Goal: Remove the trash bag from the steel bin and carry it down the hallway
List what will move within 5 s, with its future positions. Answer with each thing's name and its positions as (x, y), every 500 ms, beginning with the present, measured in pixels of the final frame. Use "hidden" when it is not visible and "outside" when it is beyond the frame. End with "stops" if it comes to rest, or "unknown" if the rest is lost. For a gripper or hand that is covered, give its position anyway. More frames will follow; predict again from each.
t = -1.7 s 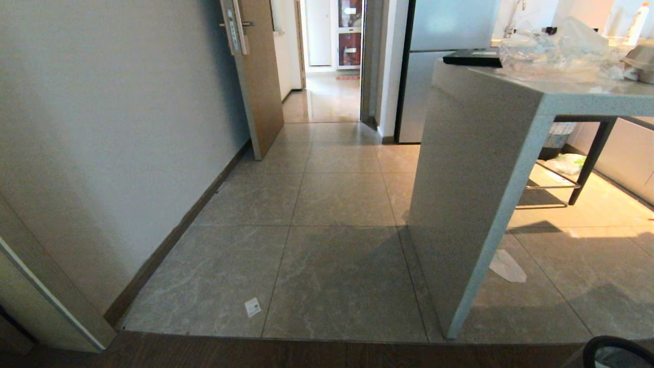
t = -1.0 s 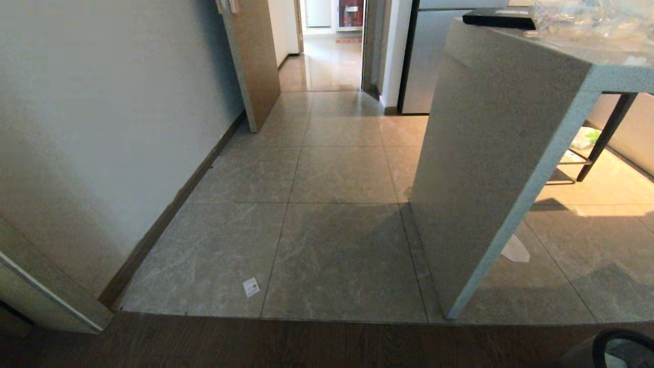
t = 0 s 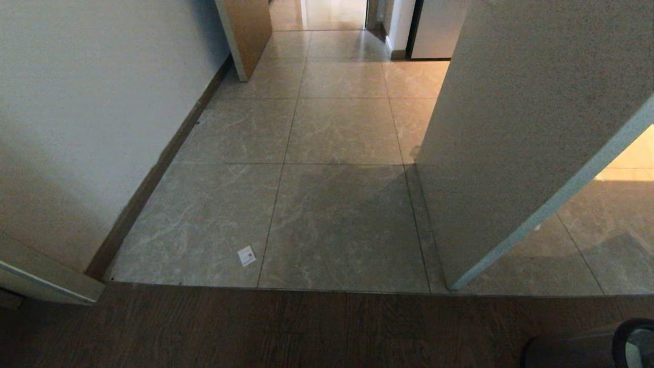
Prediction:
steel bin outer sleeve with black rim: (596, 346) (594, 344) (593, 343) (593, 343) (591, 344) (582, 345) stops
steel bin: (594, 348) (592, 346) (591, 344) (591, 344) (589, 345) (580, 346) stops

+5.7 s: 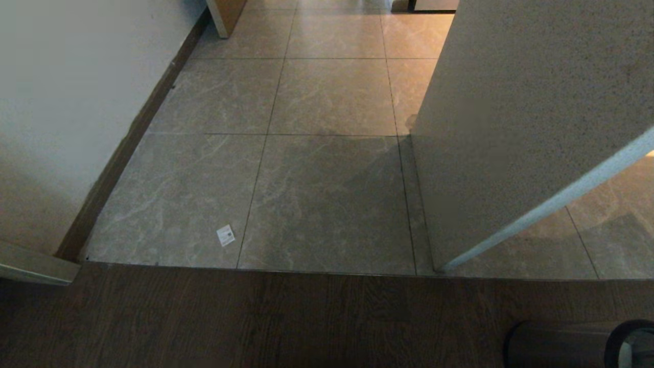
steel bin outer sleeve with black rim: (581, 346) (581, 346) (581, 346) (581, 346) (581, 346) (582, 345) (587, 341) (591, 337) (598, 333) (610, 328) (618, 319)

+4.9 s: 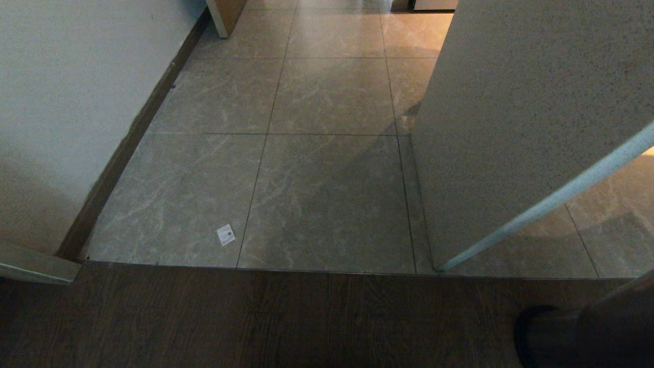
steel bin outer sleeve with black rim: (619, 324) (614, 307) (635, 296) hidden hidden hidden hidden hidden hidden hidden hidden

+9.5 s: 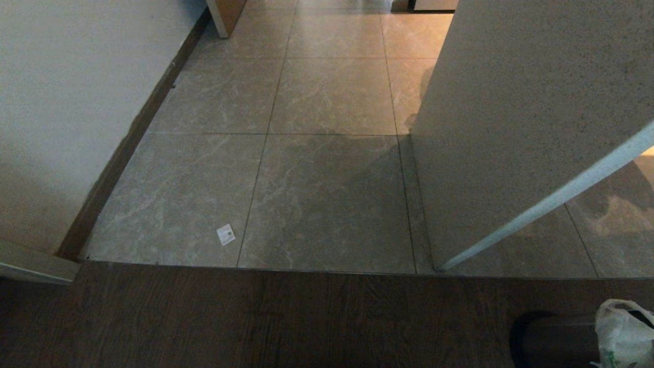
white plastic trash bag: (625, 335) (627, 339) (628, 343) (628, 344) stops

